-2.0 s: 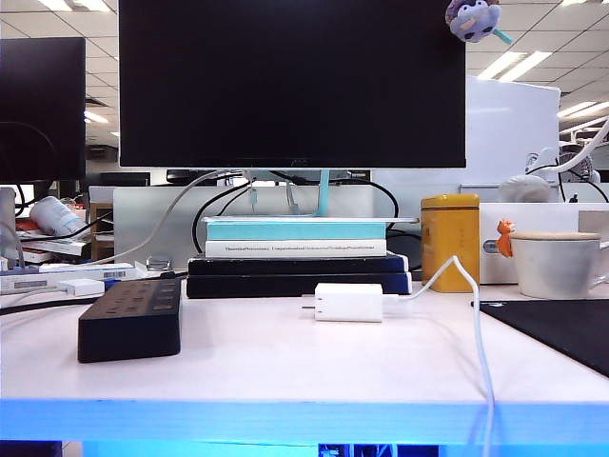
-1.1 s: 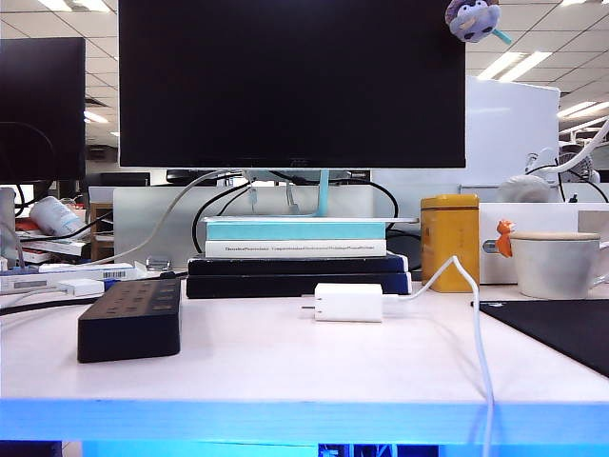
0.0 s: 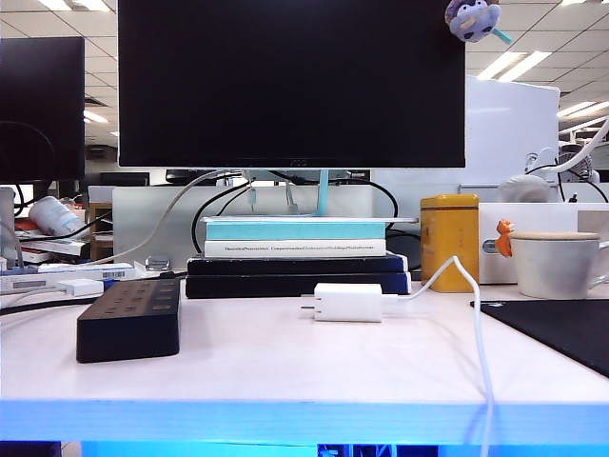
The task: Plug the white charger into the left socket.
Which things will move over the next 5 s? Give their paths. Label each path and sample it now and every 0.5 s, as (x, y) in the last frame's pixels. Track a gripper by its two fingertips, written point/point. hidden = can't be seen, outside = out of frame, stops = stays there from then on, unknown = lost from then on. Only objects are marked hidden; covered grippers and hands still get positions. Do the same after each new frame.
white charger with cable: (348, 303) (348, 303) (348, 303) (348, 303) (348, 303) (348, 303) (342, 283) (315, 157) (254, 80) (252, 74) (245, 63)
robot's right gripper: outside outside (392, 167)/(394, 167) (358, 259)/(366, 236) (349, 295)/(357, 270) (347, 307)/(354, 288) (345, 309)/(351, 294) (306, 162)/(331, 167) (244, 62)/(262, 92) (247, 56)/(256, 96) (240, 40)/(247, 82)

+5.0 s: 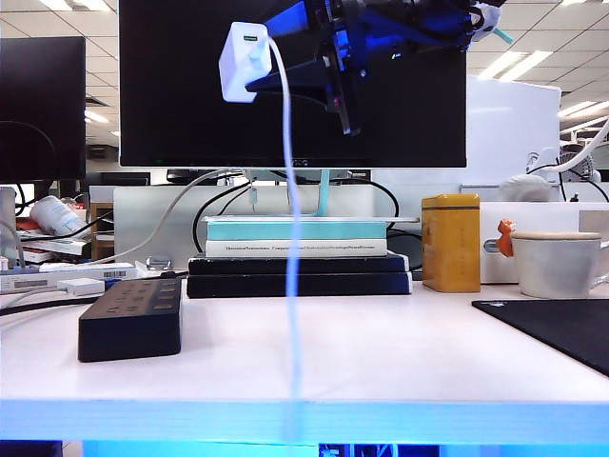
white charger with cable: (245, 63) (247, 64) (237, 38) (230, 25) (225, 19) (217, 13) (212, 9) (213, 14) (215, 11) (216, 6) (212, 3)
robot's left gripper: outside outside outside/(184, 3) outside/(204, 38) outside/(216, 42) outside/(216, 40) outside/(218, 51) (217, 5)/(219, 33) (218, 2)/(219, 31) outside/(223, 22) outside/(224, 14)
robot's right gripper: (240, 42)/(247, 82) (243, 44)/(248, 81) (237, 16)/(236, 44) outside/(232, 18) outside/(228, 14) outside/(222, 11) outside/(214, 11) outside/(215, 12) outside/(215, 14) outside/(215, 13) outside/(228, 4)

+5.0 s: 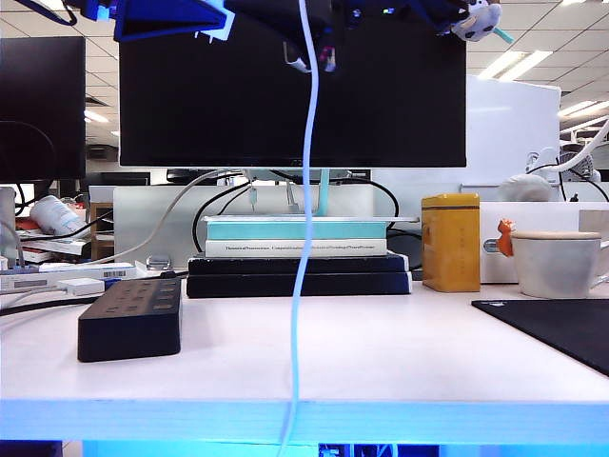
white charger with cable: (215, 3) (163, 1) hidden hidden hidden hidden hidden hidden hidden hidden hidden
robot's left gripper: outside/(224, 14) (172, 0)/(178, 7) outside outside outside outside outside outside outside outside outside
robot's right gripper: outside/(226, 3) outside/(253, 14) outside/(256, 12) outside outside outside outside outside outside outside outside

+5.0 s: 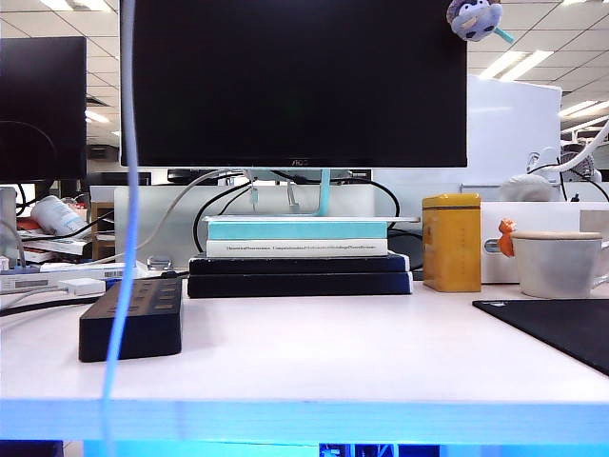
white charger with cable: hidden hidden hidden hidden hidden hidden (140, 65) (104, 148) (133, 210) (131, 232) (125, 246)
robot's left gripper: outside outside outside outside outside outside outside outside (90, 5)/outside stops
robot's right gripper: outside outside outside outside outside outside outside/(162, 6) (96, 112)/(105, 126) (119, 192)/(130, 195) (123, 201)/(132, 203) (122, 219)/(131, 221)

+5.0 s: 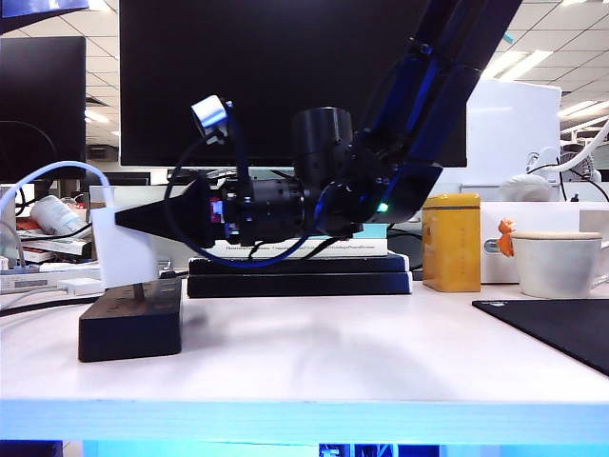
white charger with cable: (125, 246) (123, 246) (122, 247) (124, 246) (127, 246) (133, 241) (115, 231) (120, 224) (125, 234) (128, 245) (126, 248)
robot's left gripper: (90, 5)/outside (90, 5)/outside (90, 5)/outside (90, 12)/outside (98, 52)/(101, 41) (121, 73)/(121, 72) (120, 73)/(121, 72) (120, 73)/(121, 72) (120, 73)/(121, 72) (120, 73)/(121, 72) (135, 126)/(136, 125)
robot's right gripper: (120, 218)/(129, 220) (122, 223)/(132, 224) (120, 224)/(132, 225) (121, 227)/(133, 228) (125, 226)/(135, 227) (127, 209)/(134, 214) (110, 196)/(116, 205) (115, 192)/(124, 197) (127, 208)/(135, 213) (121, 219)/(129, 222) (121, 226)/(129, 229)

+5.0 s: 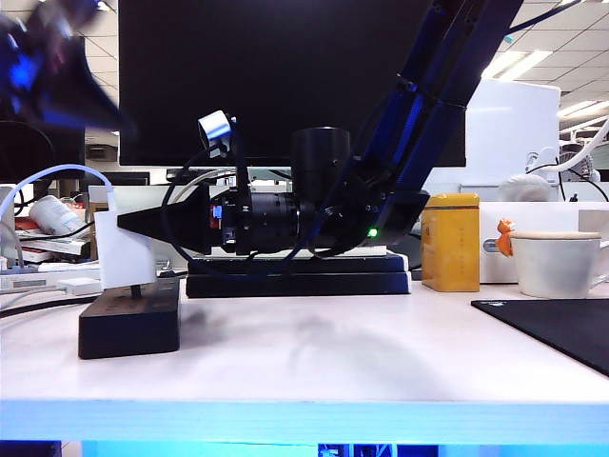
robot's left gripper: (137, 133)/(138, 132) (127, 182)/(128, 182) (136, 186)/(136, 186) (157, 140)/(158, 139) (138, 170)/(139, 170) (138, 202)/(139, 201) (150, 211)/(152, 211) (148, 214)/(149, 213) (147, 214)/(149, 213) (147, 214)/(148, 213) (143, 223)/(144, 222)
robot's right gripper: (121, 226)/(129, 229) (121, 226)/(129, 229) (120, 226)/(128, 229) (121, 228)/(129, 231) (121, 228)/(129, 231) (121, 227)/(129, 230) (122, 228)/(130, 232) (122, 230)/(129, 234) (122, 231)/(130, 236) (122, 231)/(131, 237) (120, 261)/(133, 273)

